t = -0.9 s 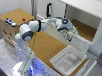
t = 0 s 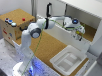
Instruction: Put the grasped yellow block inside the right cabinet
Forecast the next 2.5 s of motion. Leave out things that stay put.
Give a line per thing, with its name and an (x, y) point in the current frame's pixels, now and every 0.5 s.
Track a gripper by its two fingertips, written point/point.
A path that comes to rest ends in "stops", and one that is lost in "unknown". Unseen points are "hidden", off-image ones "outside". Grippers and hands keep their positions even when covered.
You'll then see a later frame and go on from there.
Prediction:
yellow block: (78, 32) (79, 32) (80, 32) stops
gripper: (79, 31)/(77, 30) (81, 31)/(79, 30) (83, 31)/(79, 28) (80, 32)/(75, 29) (74, 32)/(69, 30) (64, 31)/(58, 29)

